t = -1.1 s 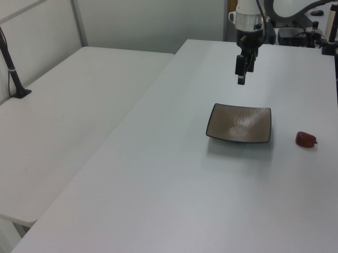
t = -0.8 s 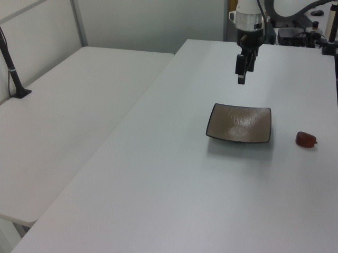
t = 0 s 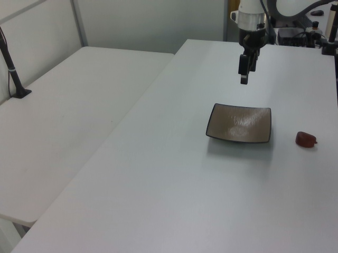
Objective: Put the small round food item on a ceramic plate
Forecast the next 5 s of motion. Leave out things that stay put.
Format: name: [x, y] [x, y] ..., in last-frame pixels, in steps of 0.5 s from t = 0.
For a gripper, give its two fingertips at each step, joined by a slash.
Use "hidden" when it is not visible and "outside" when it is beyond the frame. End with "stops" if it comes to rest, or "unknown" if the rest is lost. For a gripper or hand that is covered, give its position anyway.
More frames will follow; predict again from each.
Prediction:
small dark red food item: [306, 140] [306, 140] [306, 140] [306, 140] [306, 140] [305, 139] [305, 138] [302, 128] [282, 114] [248, 111] [245, 125]
gripper: [252, 73]/[245, 84] [266, 81]/[262, 94] [286, 100]/[283, 115] [292, 116]/[291, 131] [302, 126]/[302, 141] [306, 133]/[307, 147] [306, 140]/[306, 144] [307, 131]/[308, 133] [287, 112]/[287, 113] [249, 111]/[247, 114] [249, 105]/[240, 117]

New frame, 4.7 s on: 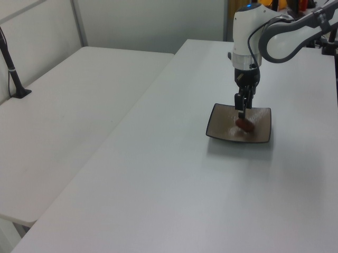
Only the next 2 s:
gripper: [249, 109]/[243, 118] [246, 100]/[237, 112] [253, 81]/[246, 93] [252, 59]/[245, 70] [254, 58]/[246, 68]

